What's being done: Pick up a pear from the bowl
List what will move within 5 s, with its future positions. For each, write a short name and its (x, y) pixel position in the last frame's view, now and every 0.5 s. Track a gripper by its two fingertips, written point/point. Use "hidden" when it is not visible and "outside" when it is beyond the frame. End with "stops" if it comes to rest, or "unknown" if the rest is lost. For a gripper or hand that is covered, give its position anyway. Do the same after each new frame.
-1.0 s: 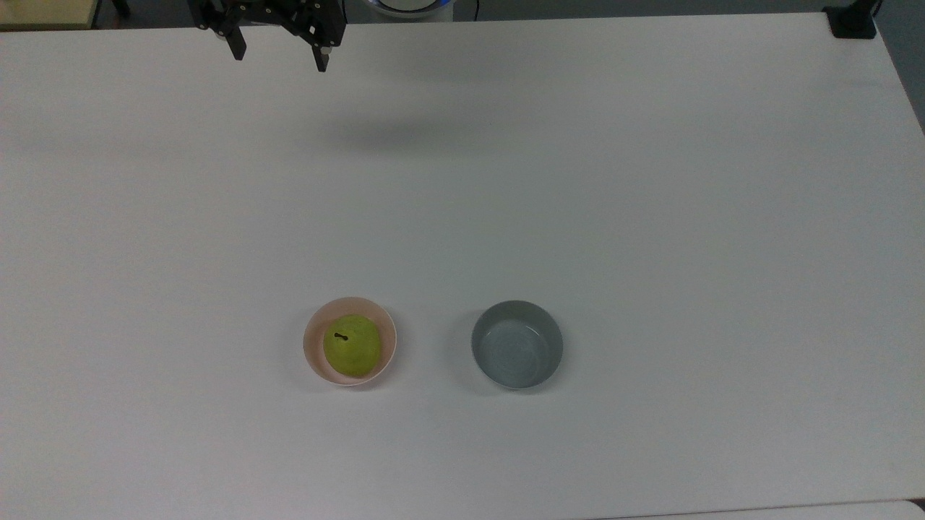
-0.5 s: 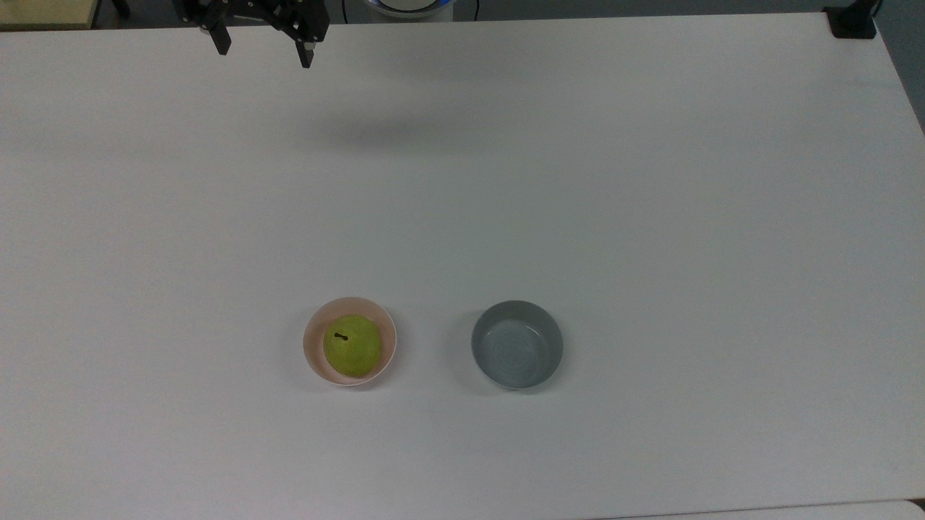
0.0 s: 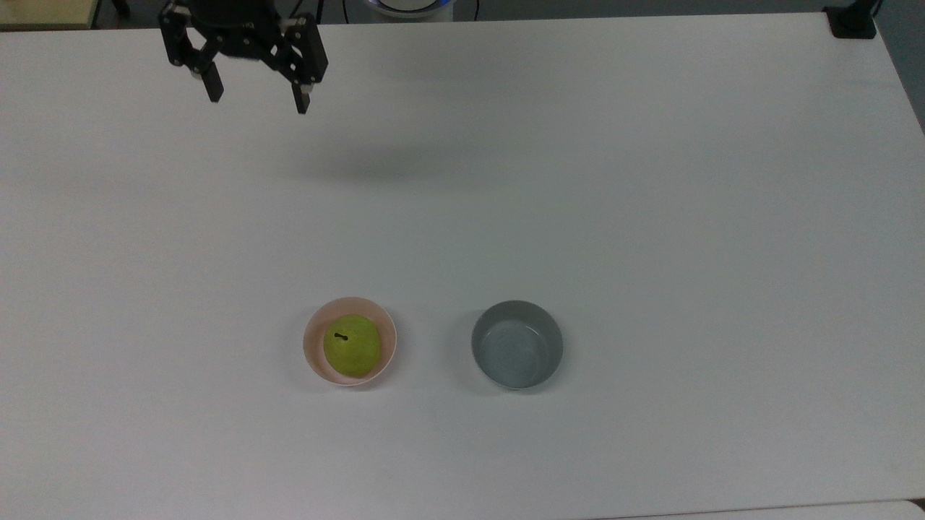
green pear: (353, 345) (353, 345) (353, 345) (353, 345) (353, 345) (349, 346) (347, 348) (329, 325) (299, 210) (318, 165) (348, 192)
gripper: (221, 99)/(300, 109) (236, 238)/(315, 248) (285, 316)/(360, 321) (309, 328)/(380, 331) (314, 335)/(383, 335) (321, 345)/(377, 345) (322, 348)/(371, 346) (302, 324)/(358, 324) (267, 207)/(322, 206) (288, 158)/(339, 154) (323, 197)/(368, 190)

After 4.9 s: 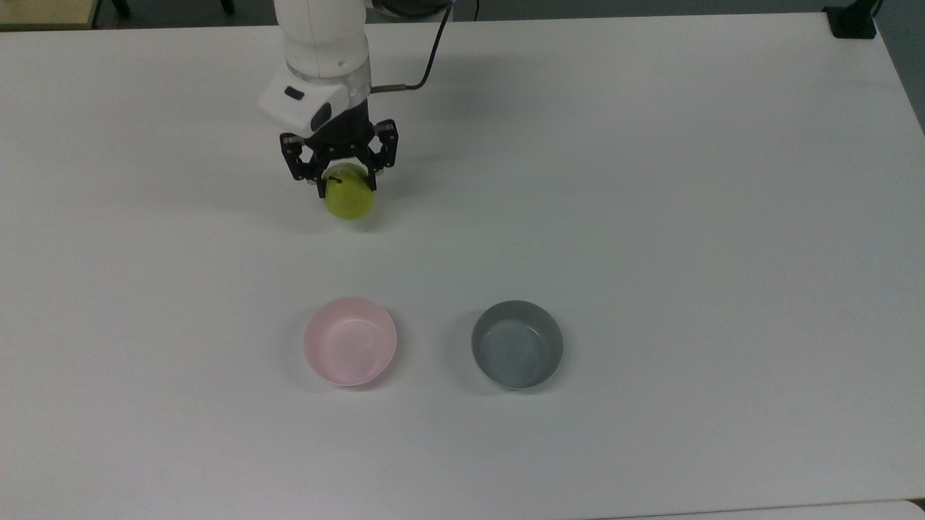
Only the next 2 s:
gripper: (322, 194)/(368, 188) (322, 203)/(366, 195) (315, 203)/(370, 193) (303, 188)/(367, 179) (270, 71)/(349, 76)

